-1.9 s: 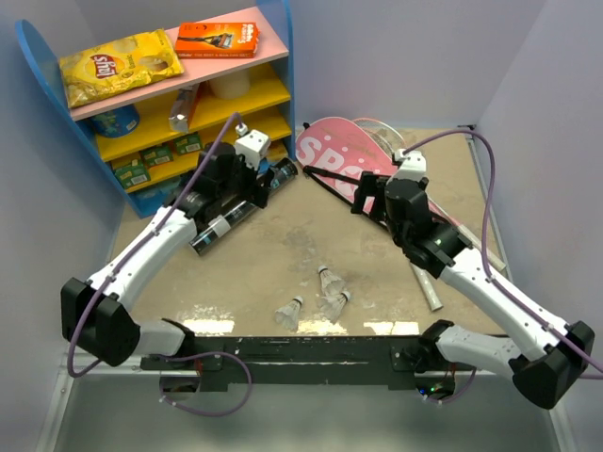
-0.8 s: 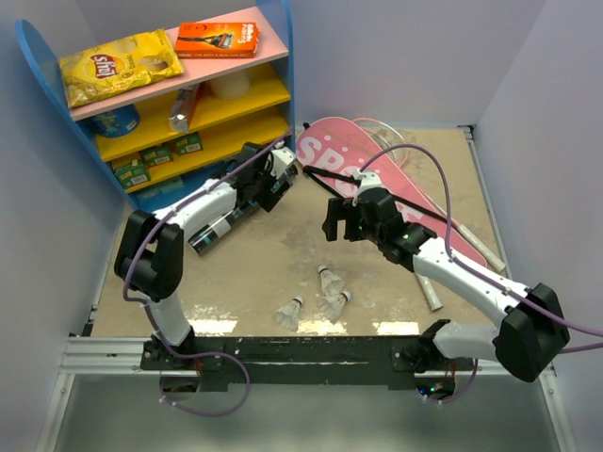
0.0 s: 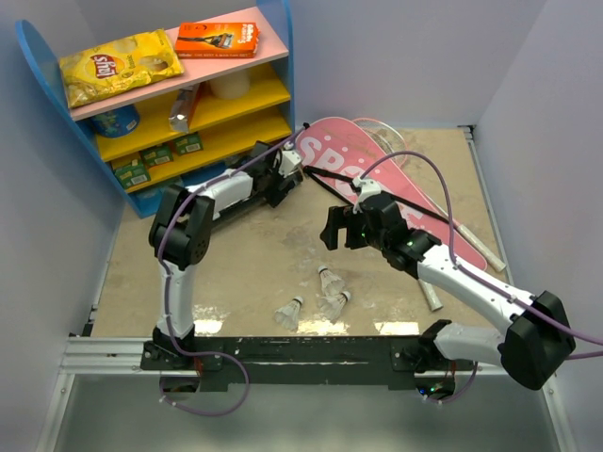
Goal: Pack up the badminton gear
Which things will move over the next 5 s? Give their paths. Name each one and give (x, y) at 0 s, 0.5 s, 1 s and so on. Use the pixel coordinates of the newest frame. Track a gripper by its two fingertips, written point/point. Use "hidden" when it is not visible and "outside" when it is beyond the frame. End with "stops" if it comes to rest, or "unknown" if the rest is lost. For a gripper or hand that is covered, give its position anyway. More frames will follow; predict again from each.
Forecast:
black shuttlecock tube: (246, 204) (247, 208) (250, 228) (256, 263) (250, 278) (250, 285) stops
clear plastic tube lid: (298, 173) (300, 175) (312, 192) (320, 225) (312, 241) (315, 247) (313, 251) (315, 253) (325, 238) (332, 225) hidden
robot's left gripper: (258, 178)/(277, 198) (266, 183)/(277, 195) (276, 202)/(288, 219) (284, 238)/(295, 258) (278, 253)/(289, 274) (282, 259)/(291, 280) (280, 262)/(289, 283) (282, 263)/(289, 285) (286, 255)/(294, 278) (282, 259)/(290, 282) (283, 259)/(291, 282)
robot's right gripper: (322, 235)/(350, 230) (320, 237)/(349, 231) (329, 243)/(357, 235) (334, 249)/(355, 233) (318, 261)/(329, 246) (311, 259)/(317, 250) (309, 255)/(309, 254) (311, 258)/(311, 258) (323, 247)/(323, 247) (334, 225)/(334, 225) (332, 217)/(332, 217)

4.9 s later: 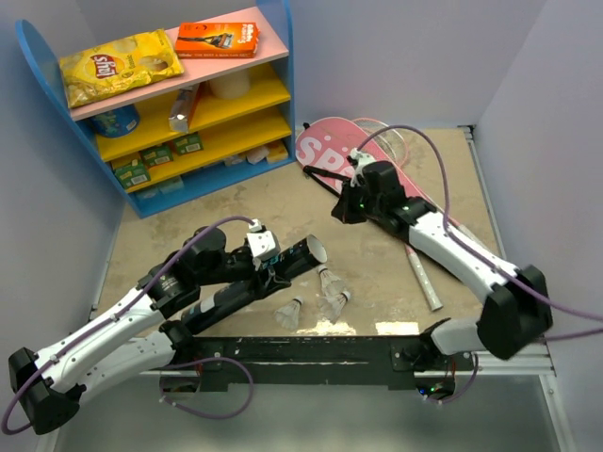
white shuttlecock: (331, 281) (331, 281) (331, 281) (331, 281) (331, 281) (331, 281) (331, 280) (332, 277) (331, 272) (338, 250) (343, 230)
robot's right gripper: (334, 213)/(334, 213) (329, 225)/(332, 225) (320, 213)/(341, 212) (329, 255)/(350, 254) (327, 281)/(346, 286) (324, 279)/(338, 290) (322, 269)/(334, 280) (326, 265)/(333, 273) (331, 268)/(331, 268) (336, 224)/(336, 224) (346, 227)/(346, 227)

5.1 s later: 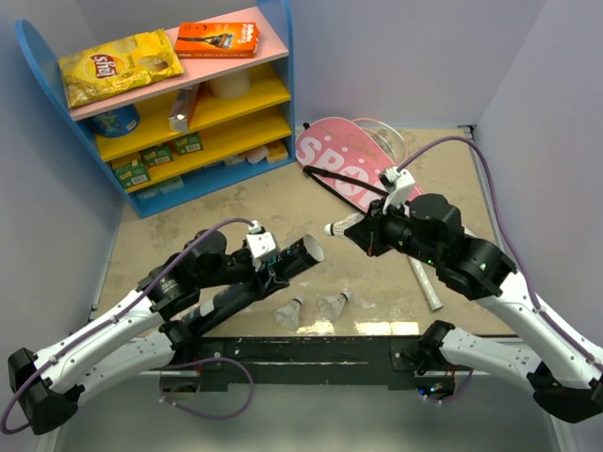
black shuttlecock tube: (253, 286) (255, 293) (255, 294) (255, 295) (252, 300) (252, 300) (252, 293) (242, 279) (229, 267) stops
white shuttlecock: (344, 227) (334, 248) (321, 260) hidden hidden hidden hidden hidden hidden hidden hidden
robot's left gripper: (280, 260)/(289, 283) (285, 269)/(291, 293) (286, 270)/(291, 295) (284, 274)/(289, 298) (277, 282)/(281, 306) (281, 282)/(284, 308) (285, 273)/(289, 298) (261, 247)/(277, 267) (239, 230)/(259, 244) stops
robot's right gripper: (346, 230)/(346, 230) (340, 250)/(340, 250) (329, 259)/(329, 259) (300, 275)/(300, 275) (286, 290)/(287, 288) (299, 290)/(306, 279) (323, 273)/(338, 260) (327, 280)/(346, 269) (322, 309)/(340, 294) (325, 302)/(340, 290) (332, 296)/(335, 294)

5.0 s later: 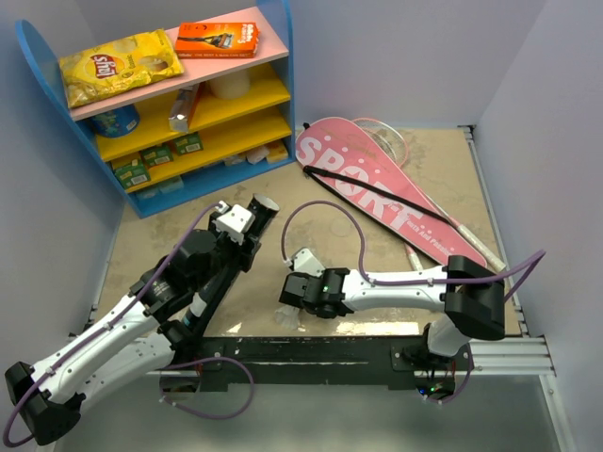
black shuttlecock tube: (227, 266) (229, 267) (246, 281) (255, 293) (259, 294) (258, 294) (256, 294) (253, 295) (251, 294) (246, 283) (229, 268)
white shuttlecock: hidden hidden (355, 225) (338, 226) (337, 245) (333, 258) hidden hidden hidden hidden hidden
robot's left gripper: (238, 230)/(259, 243) (241, 231)/(261, 245) (269, 251)/(282, 272) (284, 269)/(290, 294) (286, 271)/(290, 297) (286, 271)/(290, 297) (286, 271)/(290, 297) (280, 273)/(286, 298) (279, 272)/(284, 297) (274, 255)/(285, 278) (238, 228)/(259, 241)
robot's right gripper: (333, 295)/(334, 294) (338, 281)/(338, 281) (360, 231)/(360, 231) (344, 217)/(344, 217) (343, 232)/(343, 232) (332, 251)/(332, 251) (315, 260)/(315, 260) (292, 273)/(293, 272) (300, 269)/(315, 257) (319, 250)/(339, 236) (307, 293)/(321, 275)

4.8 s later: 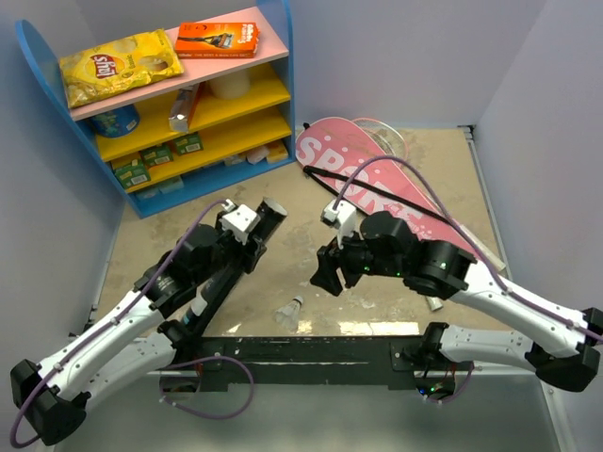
black shuttlecock tube: (232, 268) (224, 266) (221, 265) (220, 265) (220, 265) (231, 272) (245, 282) (258, 293) (257, 297) stops
white shuttlecock: (289, 313) hidden hidden hidden hidden hidden hidden (339, 257) (324, 272) hidden hidden
robot's left gripper: (246, 233)/(265, 248) (227, 224)/(250, 233) (223, 223)/(247, 232) (223, 223)/(246, 232) (223, 224)/(246, 232) (240, 229)/(260, 242) (268, 247)/(280, 266) (286, 269)/(292, 293) (289, 276)/(291, 302) (288, 281)/(289, 307) (279, 284)/(282, 309)
robot's right gripper: (311, 280)/(325, 263) (287, 325)/(303, 302) (283, 318)/(300, 298) (285, 313)/(297, 301) (295, 298)/(295, 298) (321, 262)/(321, 262) (344, 240)/(344, 240) (342, 248)/(342, 248) (323, 267)/(323, 267) (299, 278)/(299, 278) (296, 287)/(310, 275)

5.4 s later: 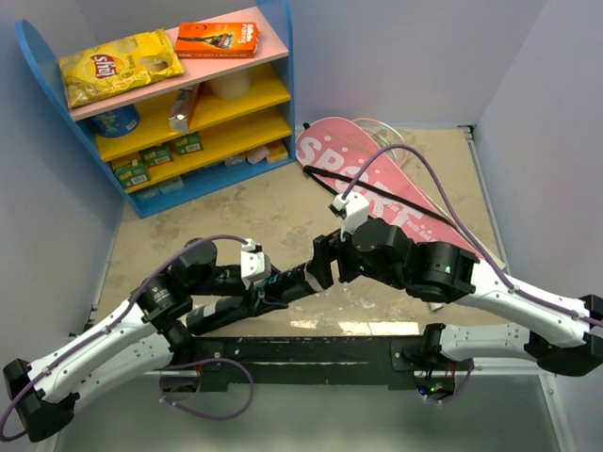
clear plastic tube lid: hidden hidden hidden (341, 227) (341, 227) (341, 227) hidden hidden hidden (339, 207) (334, 225)
robot's left gripper: (286, 278)/(288, 304) (286, 275)/(289, 301) (280, 267)/(287, 292) (278, 264)/(285, 289) (278, 264)/(285, 289) (278, 264)/(286, 289) stops
robot's right gripper: (308, 265)/(334, 250) (334, 204)/(365, 203) (317, 220)/(335, 219) (320, 230)/(335, 229) (324, 226)/(335, 226) (326, 225)/(332, 225) (328, 225)/(330, 225) (329, 225)/(329, 225) (335, 201)/(335, 201) (336, 211)/(337, 211) (325, 246)/(325, 246)

